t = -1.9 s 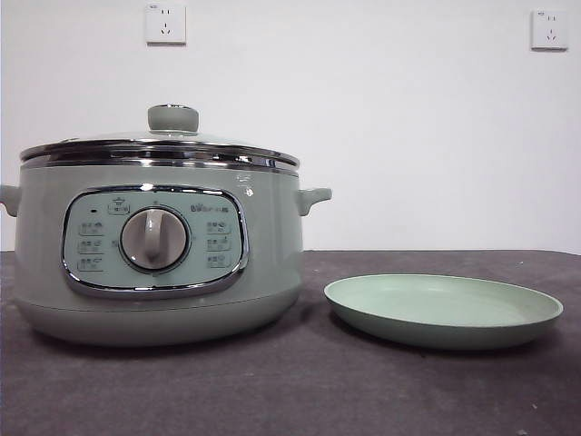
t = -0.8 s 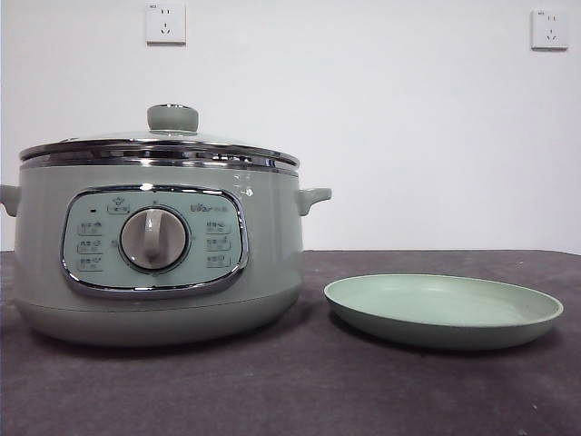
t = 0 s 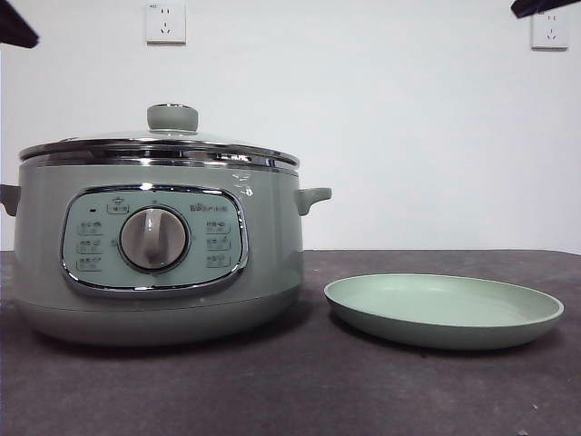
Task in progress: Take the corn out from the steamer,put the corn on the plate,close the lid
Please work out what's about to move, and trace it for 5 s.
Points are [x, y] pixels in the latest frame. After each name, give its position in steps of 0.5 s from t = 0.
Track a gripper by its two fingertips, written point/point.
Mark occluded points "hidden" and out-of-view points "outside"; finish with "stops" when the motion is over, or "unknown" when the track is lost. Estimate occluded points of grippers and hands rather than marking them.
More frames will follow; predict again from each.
glass lid with knob: [160, 143] [160, 143] [160, 143] [158, 138] [150, 115] [145, 102] hidden hidden hidden hidden hidden
left gripper: [35, 45]/[38, 38] [49, 52]/[75, 22] [101, 74]/[153, 32] [150, 97]/[202, 77] [137, 83]/[190, 75] [130, 74]/[182, 74] outside outside outside outside outside
right gripper: [512, 9]/[517, 15] [503, 13]/[543, 57] [495, 4]/[551, 67] [489, 4]/[545, 68] [463, 4]/[517, 72] [364, 23]/[423, 87] [202, 85]/[275, 129] [150, 190]/[228, 208] [159, 230]/[200, 237] [175, 203]/[209, 205] [256, 110]/[289, 98]

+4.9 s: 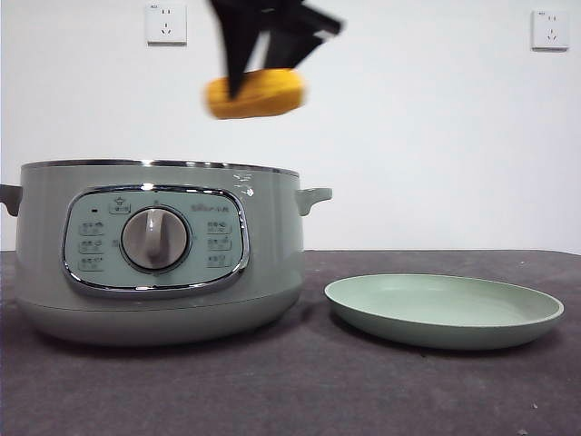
glass lid with knob: hidden hidden [72, 0] [77, 0] [78, 1] [95, 20] [143, 104] [160, 144] stops
yellow corn cob: [254, 94] [374, 145] [470, 207] [466, 280] [458, 296] stops
left gripper: outside outside outside outside outside outside [130, 76]/[183, 78] [151, 131]/[199, 131] [126, 94]/[198, 79] outside outside
right gripper: [232, 98]/[266, 87] [349, 156]/[379, 141] [442, 223]/[470, 205] [439, 291]/[471, 275] [423, 284]/[467, 271] [414, 188]/[472, 185] [450, 97]/[511, 101] [489, 104]/[554, 107] [494, 86]/[557, 90] [556, 17]/[579, 32] [568, 16]/[579, 27]

